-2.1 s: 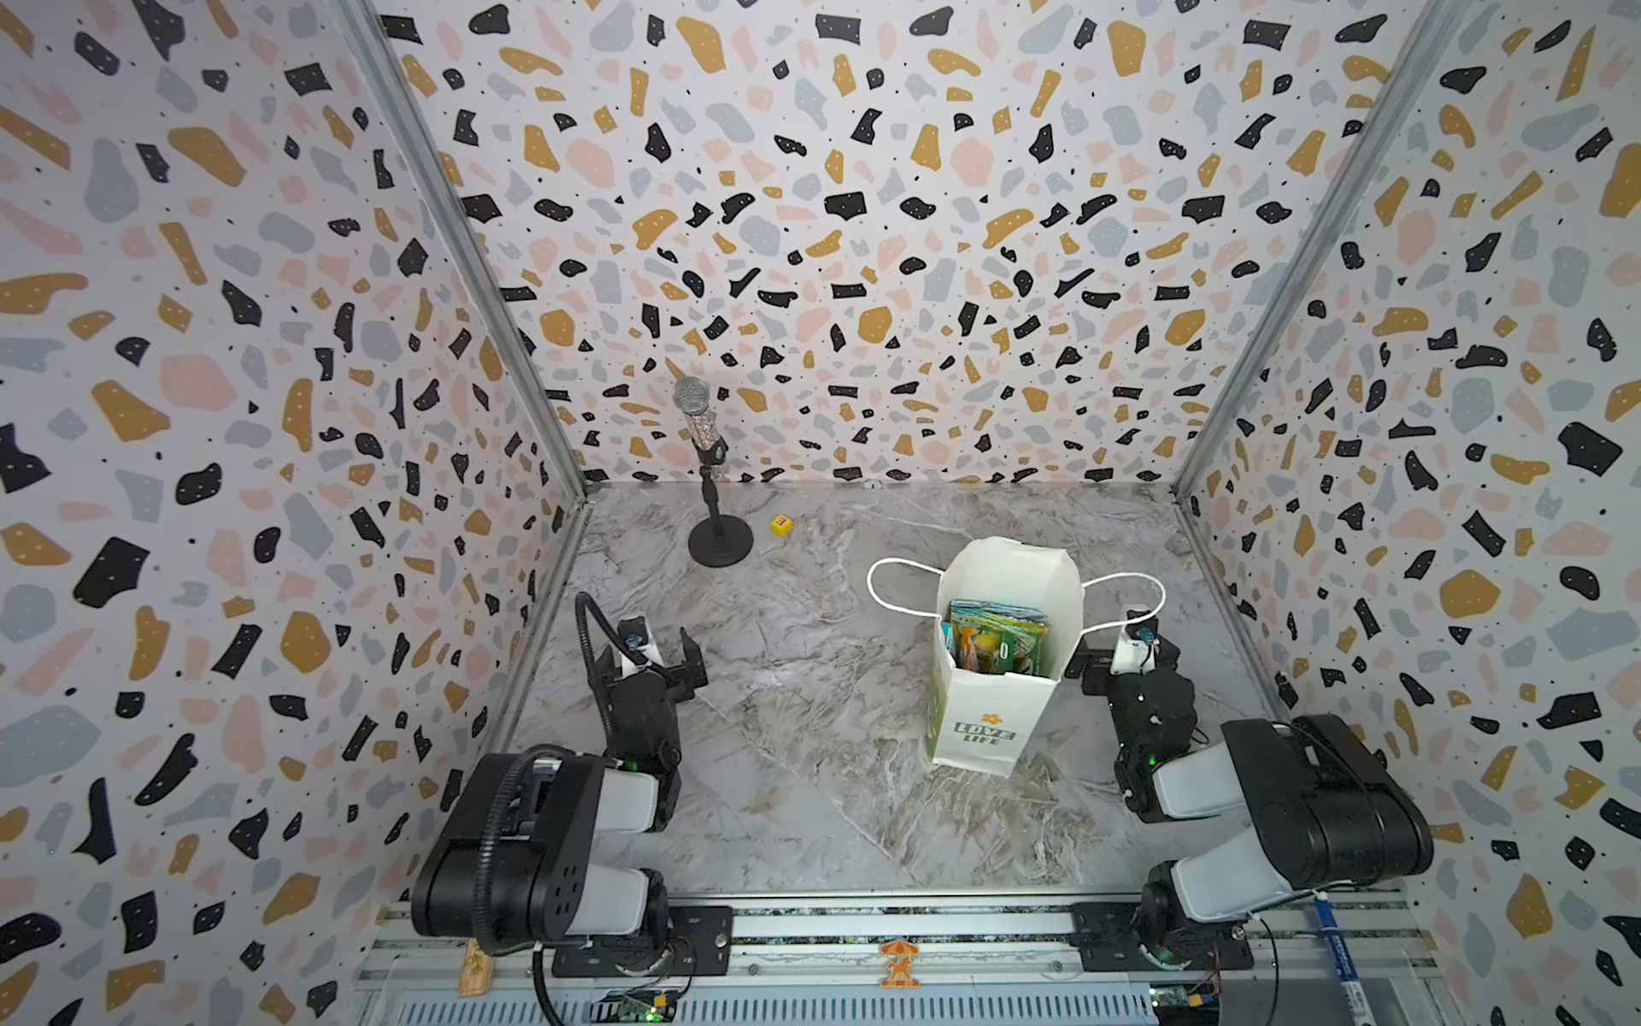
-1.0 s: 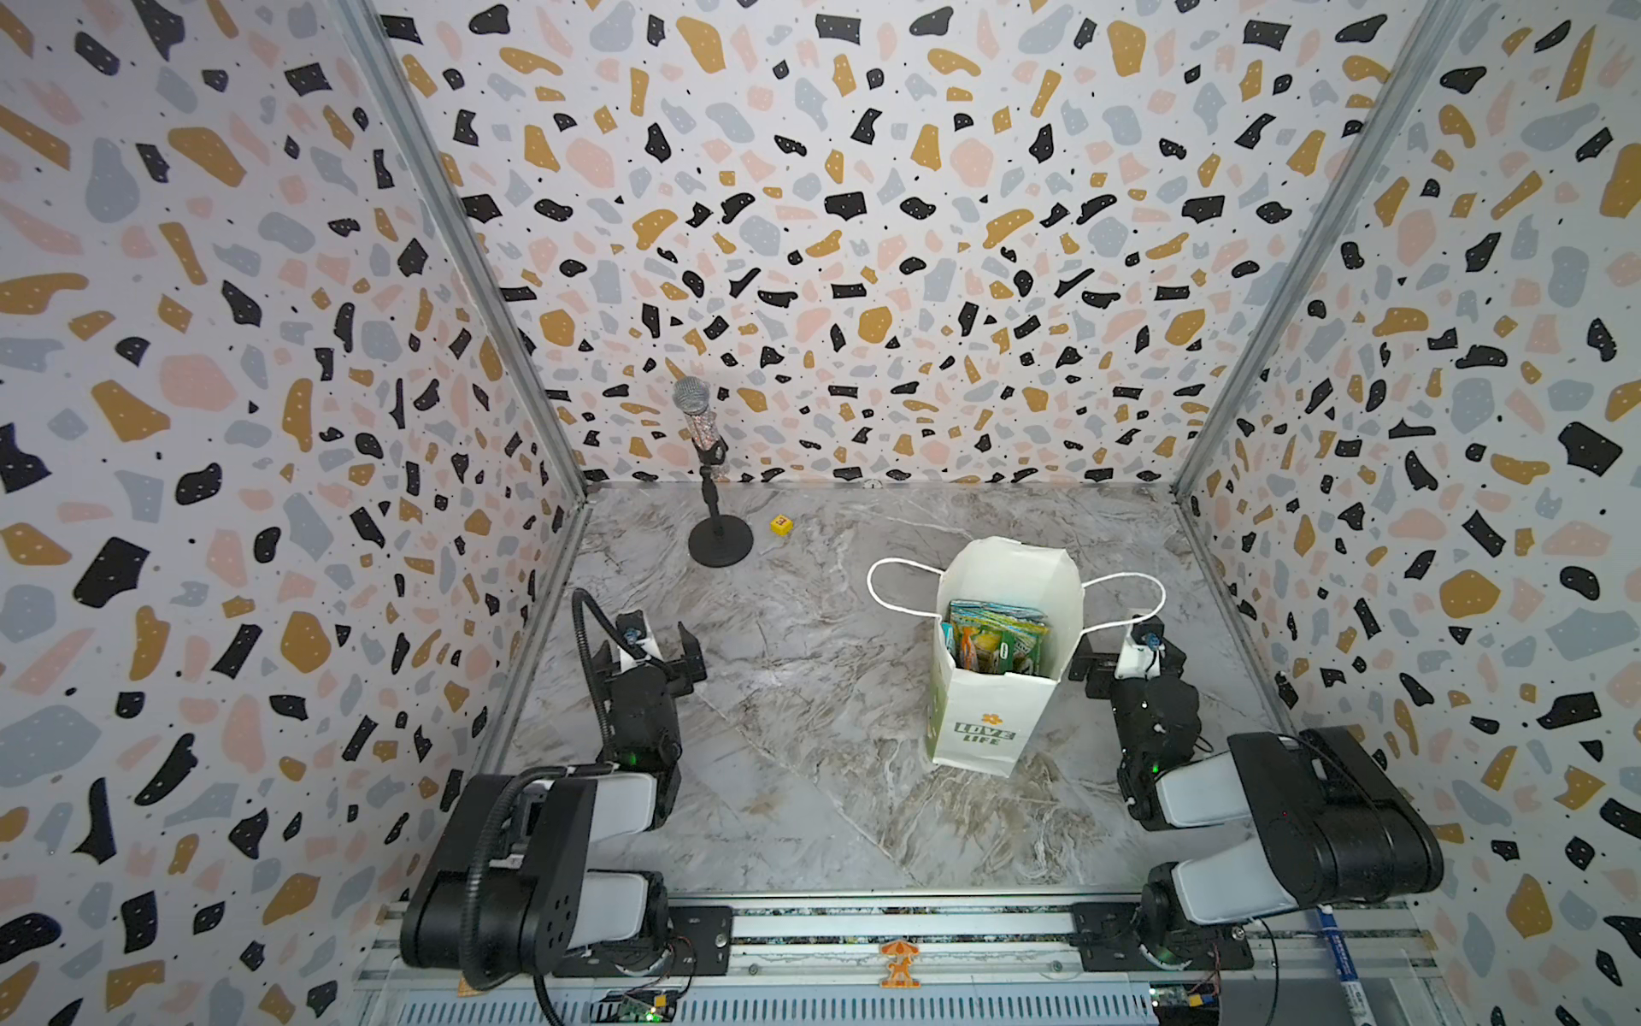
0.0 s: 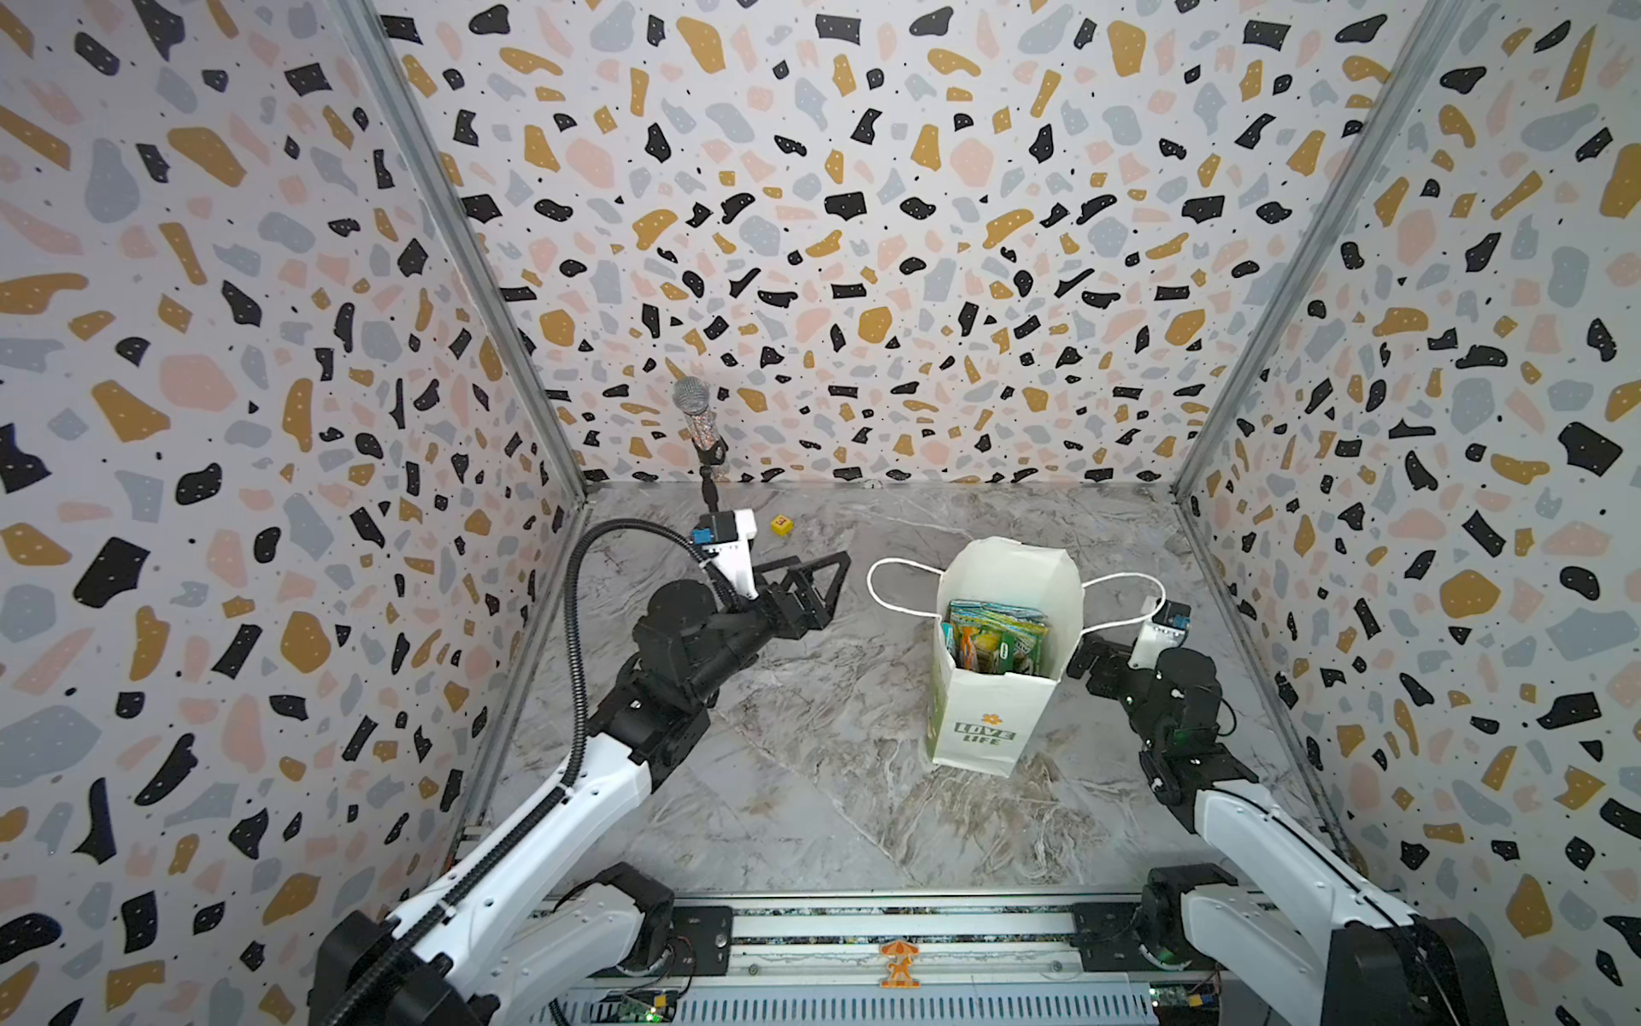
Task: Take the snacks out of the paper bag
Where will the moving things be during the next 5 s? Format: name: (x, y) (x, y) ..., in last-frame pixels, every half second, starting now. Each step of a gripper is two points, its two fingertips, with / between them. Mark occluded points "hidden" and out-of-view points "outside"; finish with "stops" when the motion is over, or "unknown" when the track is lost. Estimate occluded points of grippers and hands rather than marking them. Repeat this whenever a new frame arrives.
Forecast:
white paper bag: (1000, 657) (1000, 657) (1000, 657) (993, 656) (955, 650) (918, 644) (849, 634) (805, 616) (796, 603) (808, 612) (820, 623)
yellow-green candy packet: (1000, 636) (1000, 636) (1000, 636) (994, 635) (965, 632) (935, 629) (865, 618) (824, 608) (814, 606) (821, 617) (829, 628)
teal candy packet: (997, 621) (997, 621) (997, 621) (992, 620) (965, 618) (938, 616) (870, 606) (832, 595) (823, 593) (832, 604) (839, 615)
orange candy packet: (972, 654) (972, 654) (972, 654) (965, 653) (931, 646) (897, 639) (829, 629) (783, 613) (767, 610) (770, 623) (777, 634)
robot's left gripper: (798, 560)/(845, 558) (877, 578)/(901, 573) (896, 566)/(909, 562) (910, 555)/(911, 555) (907, 537)/(908, 537) (882, 525)/(884, 525) (828, 518)/(830, 519) (826, 505)/(828, 507) (830, 527)/(832, 528) (843, 546)/(845, 547) (870, 568)/(872, 570)
robot's right gripper: (1076, 627)/(1134, 642) (1059, 637)/(1114, 648) (1054, 639)/(1108, 649) (1048, 645)/(1101, 654) (1028, 662)/(1079, 667) (952, 703)/(998, 695) (873, 691)/(918, 678) (801, 674)/(843, 660) (832, 686)/(881, 674) (960, 661)/(1019, 673) (997, 618)/(1055, 623)

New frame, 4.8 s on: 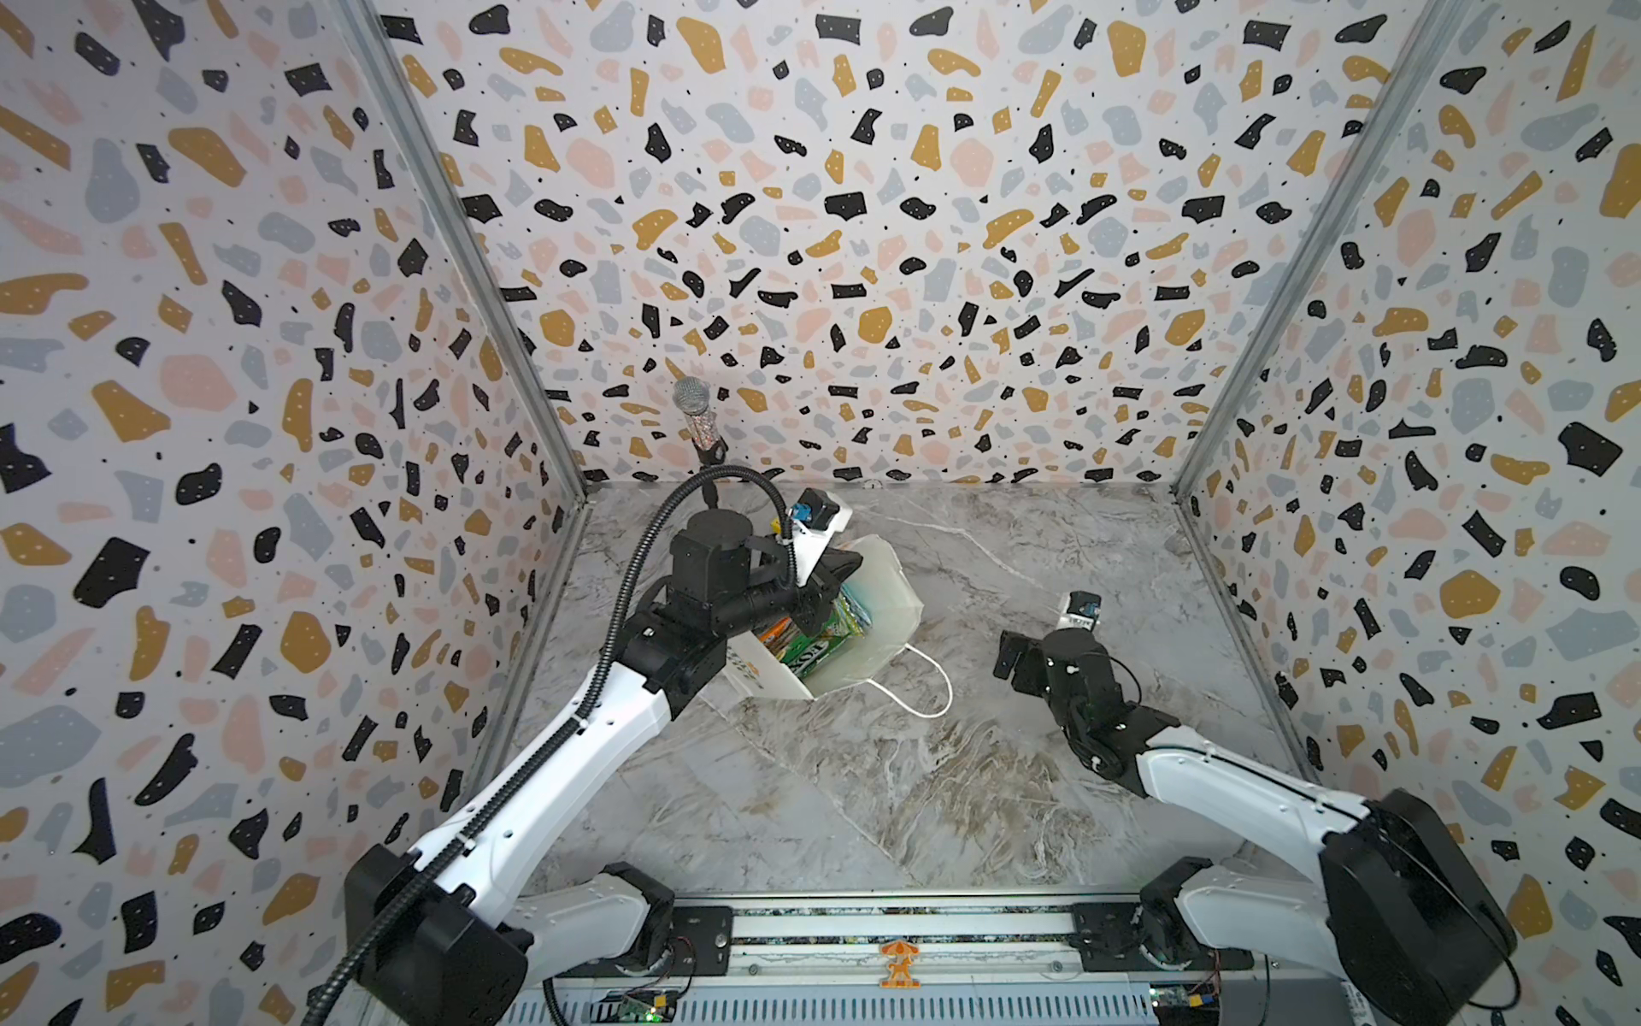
white paper bag: (818, 621) (823, 628) (831, 646) (831, 662) stops
yellow-green candy packet: (828, 626) (831, 631) (838, 639) (846, 649) (846, 651) (848, 647) (847, 641) (846, 639) (846, 637) (848, 636) (865, 634)
robot's right gripper: (1005, 635)/(1065, 650) (922, 643)/(970, 619) (857, 667)/(899, 627) (854, 690)/(889, 654) (863, 690)/(893, 661) (866, 657)/(888, 641) (864, 644)/(879, 635) (861, 644)/(875, 636) (862, 637)/(876, 630) (863, 633)/(864, 633) (887, 652)/(887, 652)

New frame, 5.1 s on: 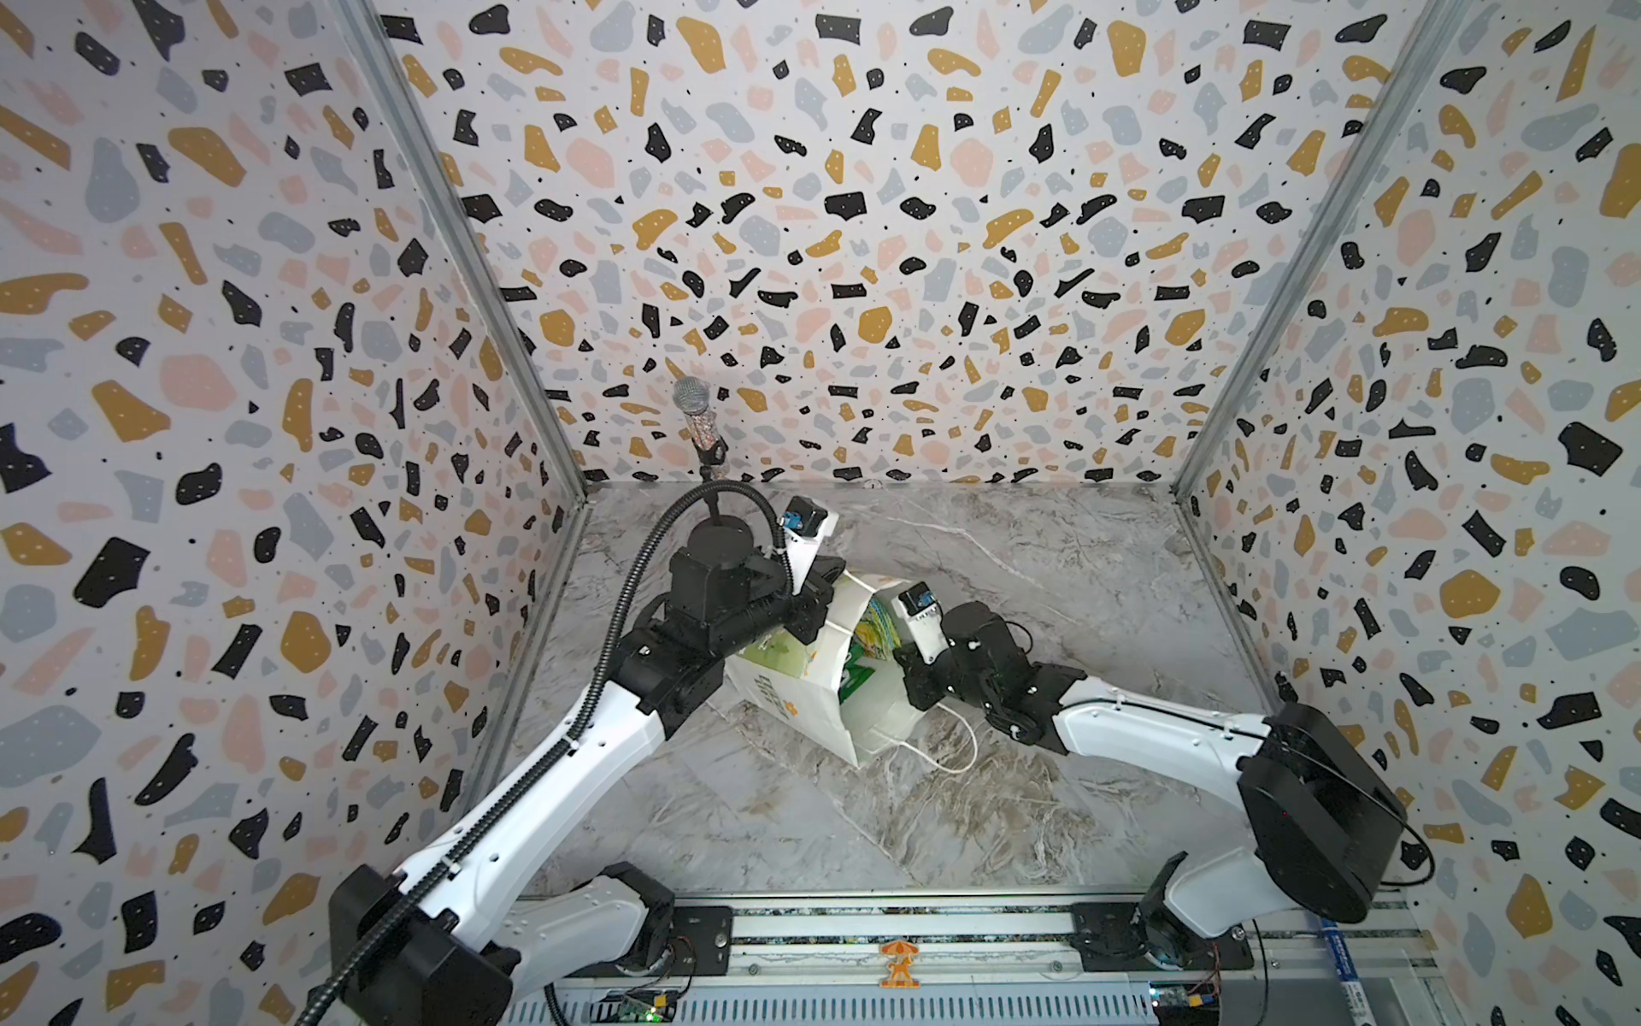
yellow-green candy packet: (869, 634) (890, 631) (897, 639) (969, 662) (1028, 621) (997, 608) (1008, 582) (1018, 585) stops
robot's right gripper: (893, 655)/(894, 654) (919, 662)/(920, 661) (941, 652)/(942, 652) (1000, 611)/(1000, 611) (1057, 579)/(1058, 579) (1027, 582)/(1028, 582) (1042, 572)/(1042, 572) (1058, 576)/(1066, 580) (1061, 564)/(1083, 572) (970, 620)/(990, 607) (893, 699)/(909, 676)

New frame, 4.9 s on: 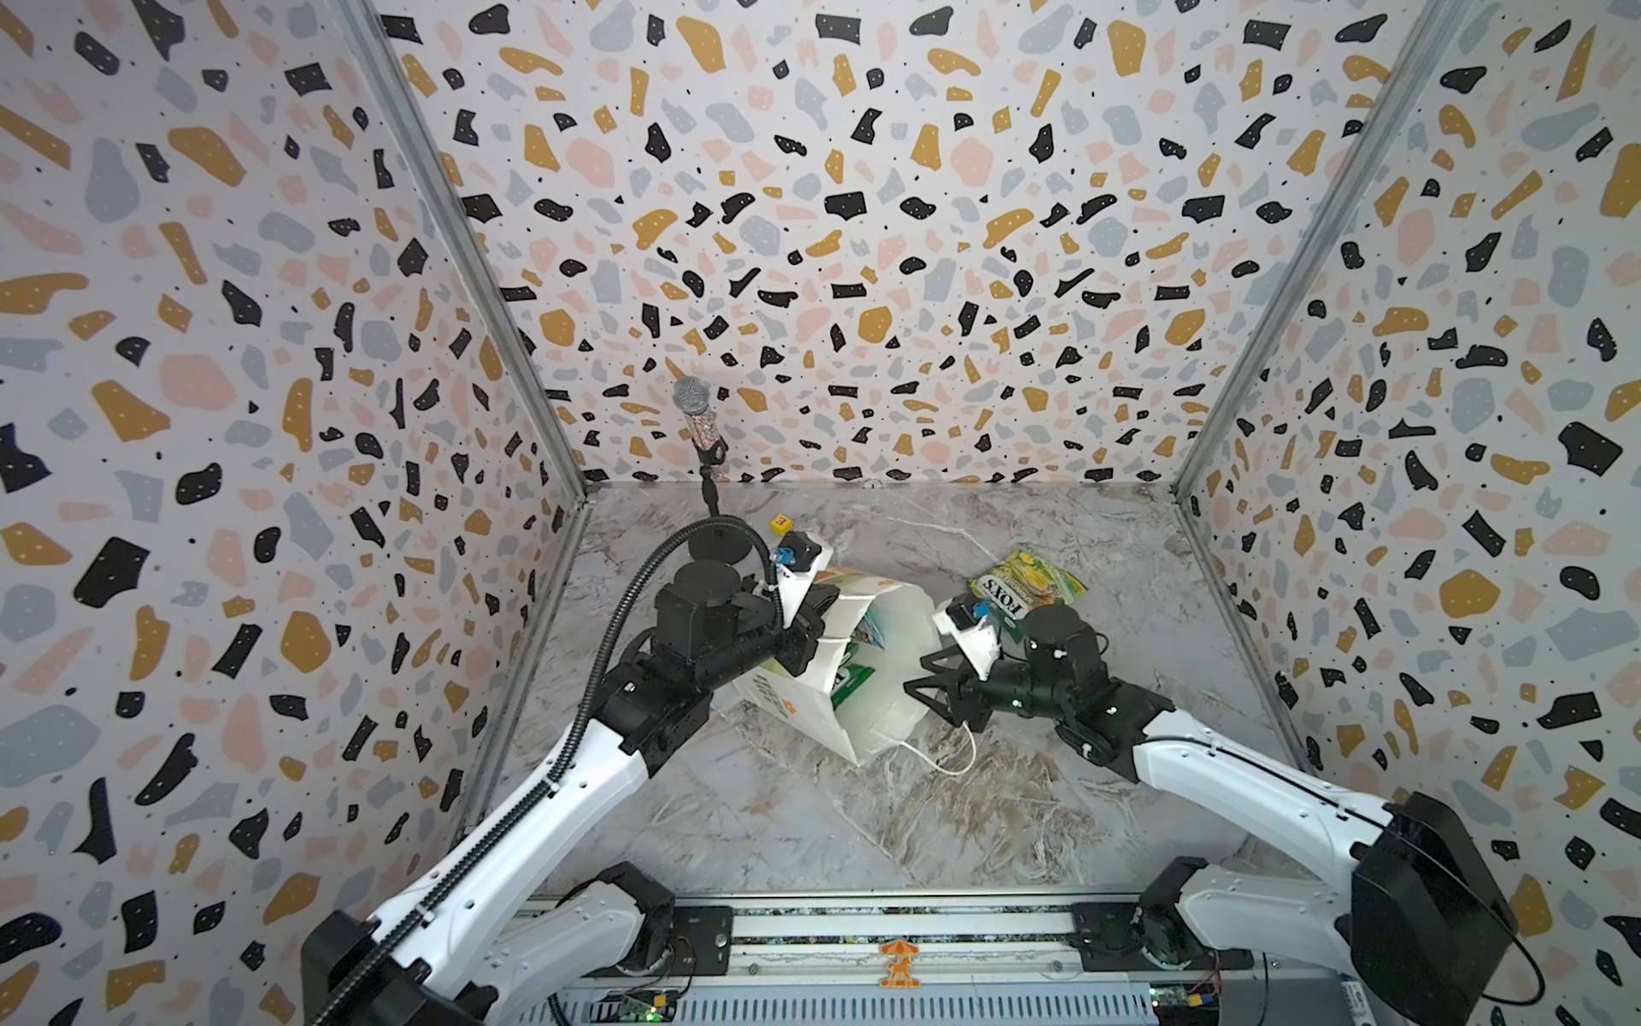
teal candy packet: (851, 636) (851, 636) (851, 636) (851, 636) (852, 636) (853, 636) (863, 638) (886, 648) (906, 660) (927, 672) (968, 654)
robot's right gripper: (905, 688)/(920, 665) (868, 693)/(887, 670) (866, 667)/(887, 648) (867, 652)/(887, 637) (860, 643)/(882, 628) (868, 626)/(869, 625) (878, 644)/(879, 644) (907, 650)/(908, 650) (935, 636)/(936, 635) (963, 626)/(964, 625) (1004, 605)/(1005, 604)

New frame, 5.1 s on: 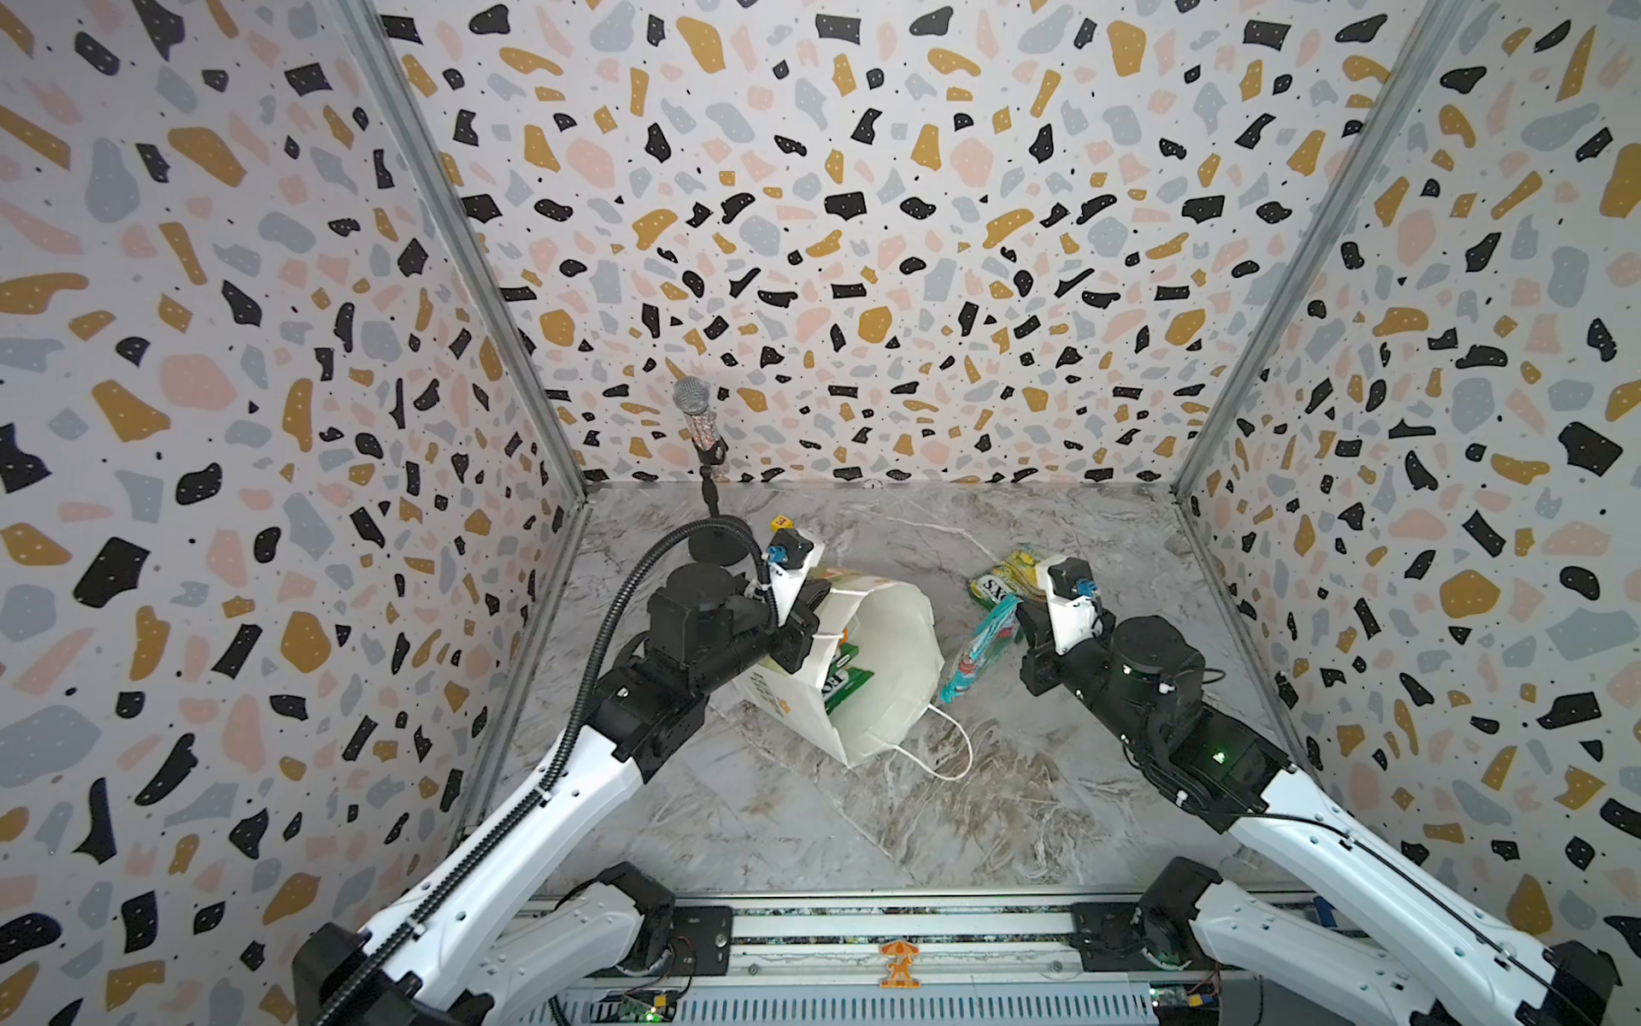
teal candy packet: (977, 649) (1036, 610) (1091, 615) (1104, 626) (1112, 617) stops
robot's right gripper: (1013, 601)/(1015, 601) (1081, 572)/(1082, 572) (1139, 591)/(1140, 591) (1150, 618)/(1151, 618) (1156, 607)/(1157, 607) (1149, 597)/(1177, 611) (1116, 590)/(1145, 602) (1026, 622)/(1050, 622) (916, 690)/(934, 676) (847, 709)/(865, 696) (816, 685)/(837, 680)

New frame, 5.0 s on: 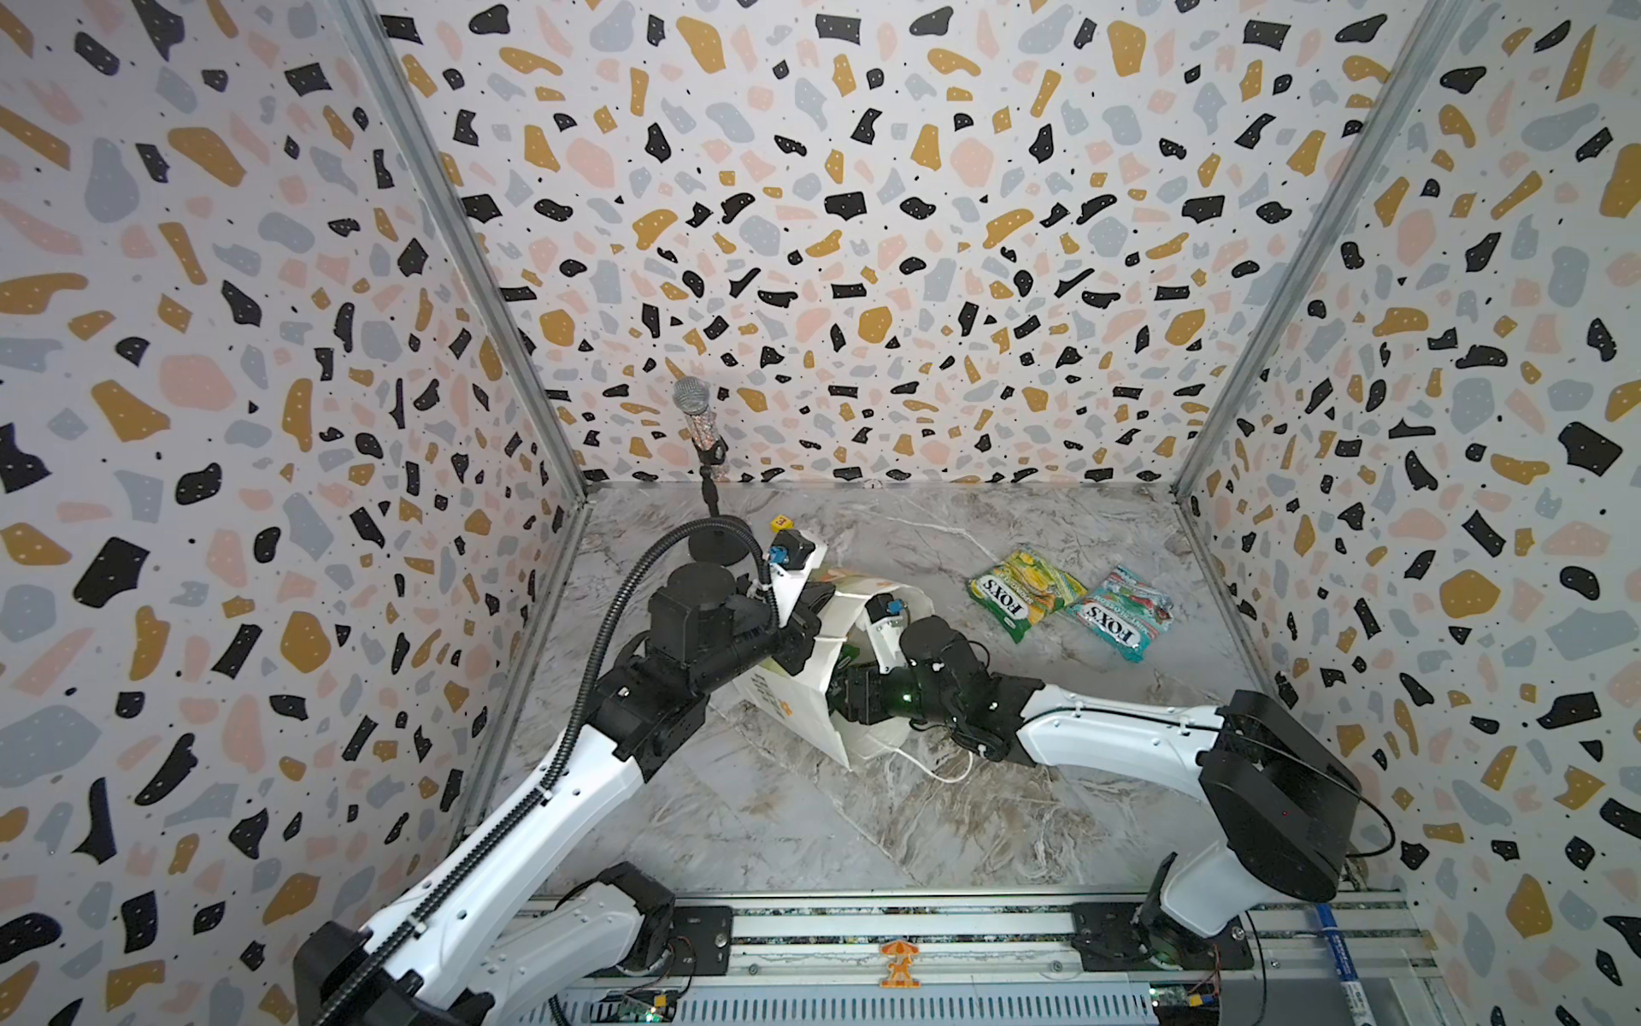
orange candy packet: hidden hidden hidden hidden hidden hidden (833, 672) (851, 667) (876, 657) (916, 643) (969, 627)
robot's right gripper: (816, 685)/(837, 680) (832, 656)/(849, 661) (823, 643)/(839, 649) (815, 640)/(826, 646) (814, 645)/(824, 650) (814, 648)/(816, 648) (837, 653)/(838, 654) (852, 648)/(853, 648) (869, 638)/(870, 638) (913, 619)/(914, 619) (962, 608)/(963, 608)

